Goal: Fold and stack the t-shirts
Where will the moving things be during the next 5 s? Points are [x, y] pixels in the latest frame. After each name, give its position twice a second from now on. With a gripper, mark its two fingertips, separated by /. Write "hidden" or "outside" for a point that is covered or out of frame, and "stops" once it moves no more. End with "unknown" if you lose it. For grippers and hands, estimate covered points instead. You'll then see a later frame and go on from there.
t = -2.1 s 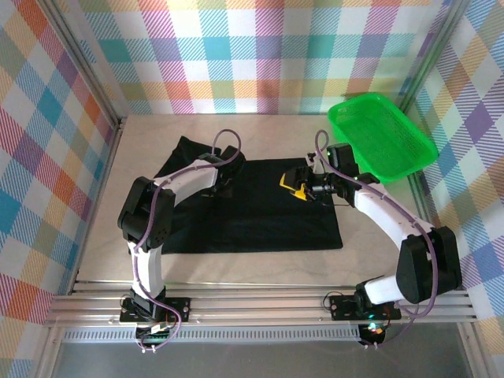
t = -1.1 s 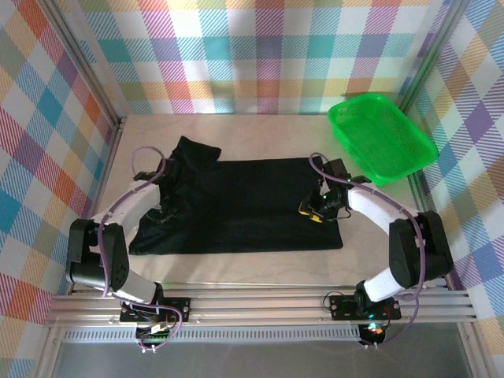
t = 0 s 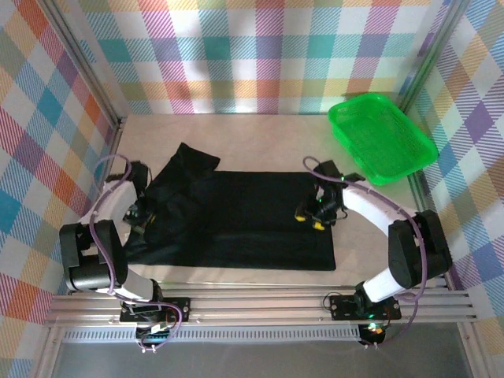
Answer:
black t-shirt: [227, 217] [227, 217] [227, 217] [227, 217] [227, 217] [227, 217] [227, 217] [228, 222] [229, 232] stops
robot's left gripper: [145, 228]/[150, 221] [169, 148]/[177, 140] [179, 147]/[187, 141] [184, 146]/[184, 146] [182, 136]/[183, 136] [184, 140]/[184, 140] [180, 148]/[180, 148] [160, 173]/[160, 173] [147, 221]/[148, 221] [141, 234]/[142, 234] [138, 245]/[146, 235]
robot's right gripper: [300, 219]/[313, 225] [303, 159]/[315, 165] [303, 159]/[314, 165] [315, 164]/[326, 169] [315, 166]/[323, 169] [316, 170]/[321, 172] [319, 167]/[319, 167] [324, 174]/[324, 174] [329, 212]/[329, 212] [331, 220]/[331, 220] [329, 220]/[340, 225]

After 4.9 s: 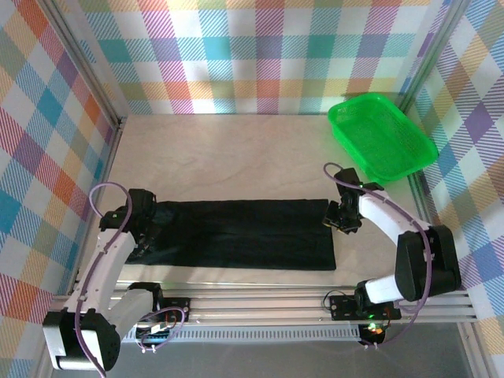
black t-shirt: [229, 234] [229, 234] [230, 215] [232, 196] stops
robot's left gripper: [141, 245]/[146, 239] [151, 210]/[155, 205] [152, 210]/[155, 208] [161, 182]/[169, 173] [184, 182]/[188, 179] [190, 190]/[194, 188] [182, 193]/[197, 186] [180, 192]/[197, 187] [185, 191]/[193, 176] [187, 194]/[188, 188] [193, 204]/[193, 203]
robot's right gripper: [329, 223]/[337, 228] [315, 210]/[319, 212] [310, 200]/[314, 202] [306, 166]/[314, 170] [305, 175]/[315, 179] stops

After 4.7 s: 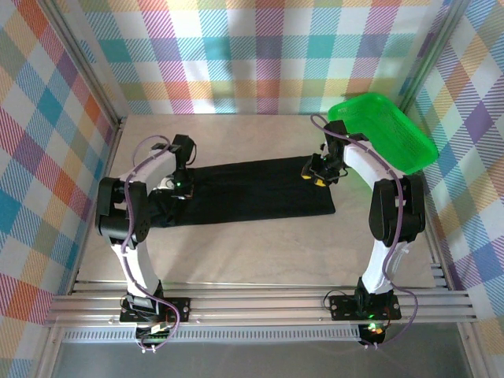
robot's left gripper: [190, 195]/[190, 195] [203, 209]/[203, 209] [209, 225]/[211, 215] [168, 206]/[170, 197] [190, 219]/[194, 213] [188, 228]/[196, 219] [144, 189]/[151, 179] [147, 187]/[154, 180] [148, 178]/[149, 178] [143, 175]/[143, 174] [133, 180]/[140, 172]
robot's right gripper: [306, 177]/[315, 182] [310, 174]/[319, 179] [310, 172]/[317, 175] [318, 182]/[318, 182] [314, 168]/[319, 170] [301, 163]/[307, 165] [294, 176]/[301, 180] [298, 177]/[305, 181] [300, 180]/[307, 184] [302, 181]/[308, 184] [303, 178]/[311, 181]

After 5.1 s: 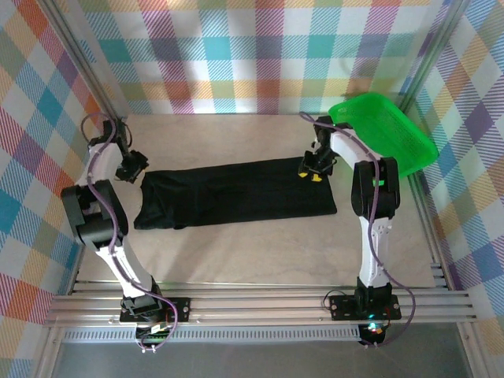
black t-shirt: [235, 194] [235, 194] [235, 194] [235, 194] [235, 194] [235, 194] [238, 192] [246, 188] stops
robot's left gripper: [137, 178]/[143, 171] [163, 213]/[168, 207] [162, 206]/[167, 201] [160, 202]/[160, 201] [154, 193]/[154, 193] [153, 189]/[159, 186] [183, 196]/[183, 195] [216, 148]/[217, 146] [245, 134]/[247, 131] [235, 126]/[242, 115] [199, 242]/[208, 235]
robot's right gripper: [303, 176]/[312, 179] [290, 177]/[300, 180] [291, 183]/[301, 186] [292, 183]/[301, 186] [293, 183]/[302, 186] [295, 179]/[305, 182] [303, 173]/[310, 174] [292, 236]/[300, 238] [245, 241]/[253, 244] [271, 220]/[281, 227] [275, 248]/[286, 251]

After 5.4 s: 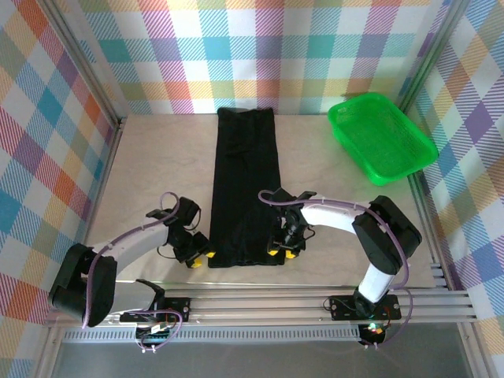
black t-shirt: [246, 192] [246, 193] [249, 199] [249, 188] [249, 175] [249, 163] [249, 163] [249, 162] [249, 162] [249, 177] [250, 192]
robot's left gripper: [202, 263]/[211, 256] [209, 263]/[210, 262] [211, 269]/[212, 269] [217, 212]/[217, 211] [216, 173]/[216, 173] [218, 164]/[218, 164] [207, 177]/[217, 166] [213, 210]/[219, 197] [218, 206]/[219, 203] [222, 165]/[222, 165] [220, 226]/[221, 226]
robot's right gripper: [273, 254]/[284, 256] [278, 257]/[283, 258] [284, 264]/[284, 264] [279, 206]/[279, 206] [278, 173]/[278, 173] [278, 167]/[278, 167] [278, 163]/[288, 172] [280, 193]/[291, 203] [276, 200]/[279, 203] [278, 165]/[278, 165] [281, 224]/[281, 224]

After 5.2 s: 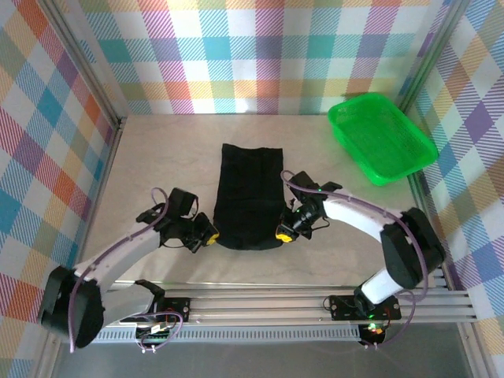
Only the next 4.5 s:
black t-shirt: [250, 198] [251, 191] [252, 184] [253, 179] [253, 178] [254, 177] [225, 166] [179, 148] [154, 140] [154, 139]
robot's left gripper: [216, 237]/[217, 236] [214, 191]/[215, 191] [221, 151]/[227, 141] [243, 207]/[252, 191] [272, 216]/[276, 199] [276, 204]/[278, 190] [258, 181]/[258, 180] [194, 163]/[194, 162] [173, 156]/[174, 155] [165, 162]/[173, 144]
robot's right gripper: [280, 237]/[280, 237] [279, 195]/[279, 195] [276, 137]/[286, 149] [291, 161]/[303, 173] [298, 185]/[309, 196] [299, 187]/[309, 198] [298, 183]/[308, 194] [299, 182]/[309, 193] [297, 181]/[307, 193] [295, 171]/[304, 183]

